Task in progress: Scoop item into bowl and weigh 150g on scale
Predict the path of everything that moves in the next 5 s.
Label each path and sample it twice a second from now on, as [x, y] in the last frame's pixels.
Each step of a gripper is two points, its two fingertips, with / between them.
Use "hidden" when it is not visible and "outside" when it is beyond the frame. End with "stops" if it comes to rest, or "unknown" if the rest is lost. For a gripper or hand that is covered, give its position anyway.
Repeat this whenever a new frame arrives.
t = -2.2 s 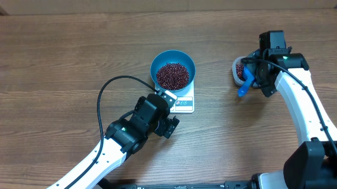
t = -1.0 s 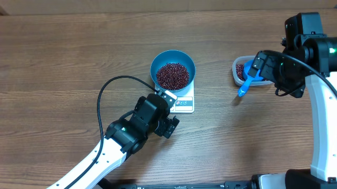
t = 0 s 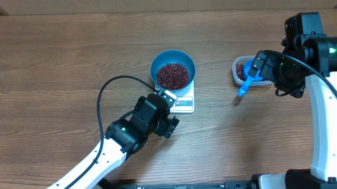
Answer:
robot's left gripper: [151, 103]/[173, 118] [148, 101]/[171, 115] [146, 92]/[171, 101] [149, 85]/[174, 92] [148, 100]/[172, 108] [149, 113]/[172, 121] [147, 107]/[171, 117] [113, 76]/[143, 85] [73, 54]/[112, 61] [65, 70]/[105, 75] [70, 92]/[107, 95]

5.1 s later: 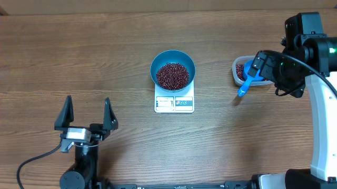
robot's left gripper: [73, 96]/[108, 98] [86, 108]/[115, 108] [88, 110]/[116, 111] stops
robot's right gripper: [251, 73]/[281, 86] [251, 73]/[281, 86] [251, 73]/[281, 86] [251, 73]/[281, 86] [257, 52]/[287, 66] [264, 56]/[293, 68] [251, 89]/[280, 85] [239, 105]/[266, 98] [234, 108]/[261, 104] [232, 110]/[260, 102] [232, 110]/[260, 102]

